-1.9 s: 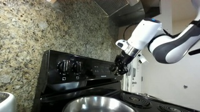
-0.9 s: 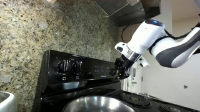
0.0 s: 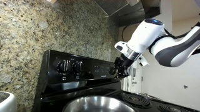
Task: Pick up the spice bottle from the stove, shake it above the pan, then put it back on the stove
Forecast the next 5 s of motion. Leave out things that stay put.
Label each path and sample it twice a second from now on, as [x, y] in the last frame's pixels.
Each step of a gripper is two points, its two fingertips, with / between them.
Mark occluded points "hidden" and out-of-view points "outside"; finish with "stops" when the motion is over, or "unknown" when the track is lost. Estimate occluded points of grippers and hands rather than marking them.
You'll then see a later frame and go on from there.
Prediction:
gripper: [114, 72]/[115, 77] [113, 73]/[115, 78] [117, 72]/[118, 77] [114, 73]/[116, 78] [115, 74]/[117, 79] [118, 72]/[119, 77] [115, 74]/[117, 79] [112, 76]/[114, 82] [113, 73]/[114, 78] [111, 74]/[111, 77] [109, 72]/[109, 74]

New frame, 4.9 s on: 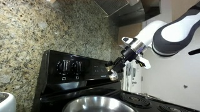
spice bottle with black cap: [112, 71] [114, 70] [112, 72] [110, 75] [110, 78] [110, 80] [110, 81] [109, 82] [110, 85] [110, 88] [111, 90]
gripper: [109, 72]/[108, 74] [112, 71]/[111, 73] [111, 73]/[110, 75] [107, 76]/[106, 77] [108, 79]/[107, 80] [108, 80]/[107, 82] [108, 81]/[107, 82] [107, 82]/[105, 84] [110, 88]/[109, 89] [110, 90]/[108, 91] [109, 91]/[107, 93]

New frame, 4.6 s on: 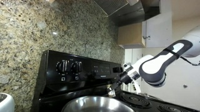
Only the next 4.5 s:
spice bottle with black cap: [111, 89] [111, 91] [111, 92] [112, 94] stops
gripper: [109, 90]/[108, 91] [109, 91]/[107, 93] [109, 93]/[107, 95] [111, 92]/[107, 96] [111, 87]/[107, 91] [113, 80]/[109, 85] [118, 78]/[114, 84] [121, 73]/[118, 80] [123, 66]/[120, 72] [124, 67]/[125, 74]

